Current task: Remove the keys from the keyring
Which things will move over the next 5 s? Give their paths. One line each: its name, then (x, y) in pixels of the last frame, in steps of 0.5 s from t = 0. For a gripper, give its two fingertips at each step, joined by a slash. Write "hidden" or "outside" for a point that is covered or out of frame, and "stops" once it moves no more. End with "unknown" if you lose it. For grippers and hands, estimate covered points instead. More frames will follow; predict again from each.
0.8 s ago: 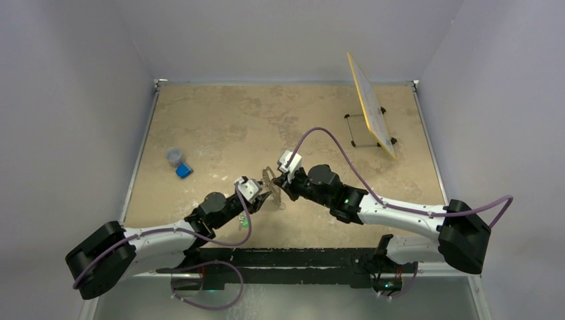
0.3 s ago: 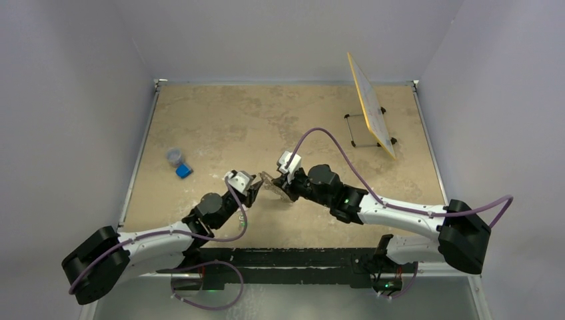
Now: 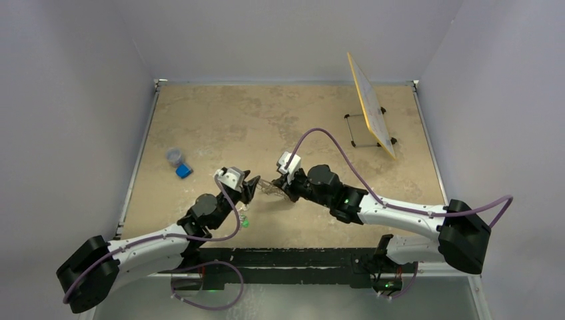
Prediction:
robot's left gripper: (251, 170)/(259, 175) (261, 180)/(268, 187) (262, 178)/(270, 184) (263, 178)/(270, 184) (264, 175)/(272, 180) (269, 179)/(269, 180) (270, 182)/(270, 183) (269, 183)/(270, 184) (268, 180)/(275, 187) (267, 176)/(275, 183) (272, 173)/(279, 180)
robot's right gripper: (275, 181)/(275, 181) (275, 178)/(275, 178) (274, 176)/(274, 176) (273, 175)/(274, 175) (273, 174)/(273, 174) (275, 174)/(275, 174) (281, 170)/(281, 170) stops

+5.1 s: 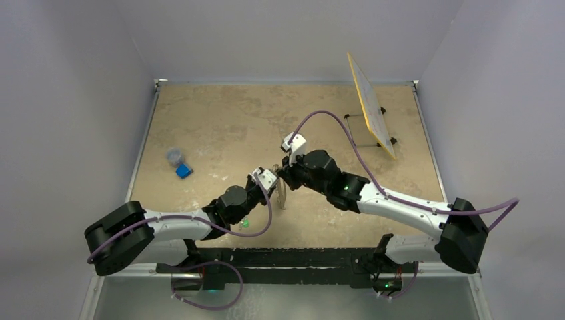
oval metal keyring plate: (280, 187) (276, 187) (274, 188) (274, 189) (282, 190) (293, 193) stops
key with black tag: (281, 171) (281, 172) (282, 176) (288, 175) (295, 173) (298, 172) (277, 197) (257, 217) hidden (260, 224) (260, 224)
robot's left gripper: (273, 174)/(278, 179) (274, 176)/(275, 176) (272, 179)/(273, 180) (272, 180)/(272, 181) (279, 179)/(280, 179) (278, 169)/(287, 174) (239, 156)/(259, 158) (206, 151)/(229, 147) (184, 155)/(209, 150) (183, 152)/(214, 147) (160, 150)/(191, 141)
robot's right gripper: (279, 171)/(279, 171) (280, 172)/(280, 172) (283, 174)/(283, 174) (291, 173)/(291, 173) (296, 169)/(296, 169) (299, 170)/(299, 170) (280, 189)/(280, 189) (255, 215)/(255, 214) (250, 213)/(256, 201) (280, 160)/(302, 145) (347, 131)/(377, 130)

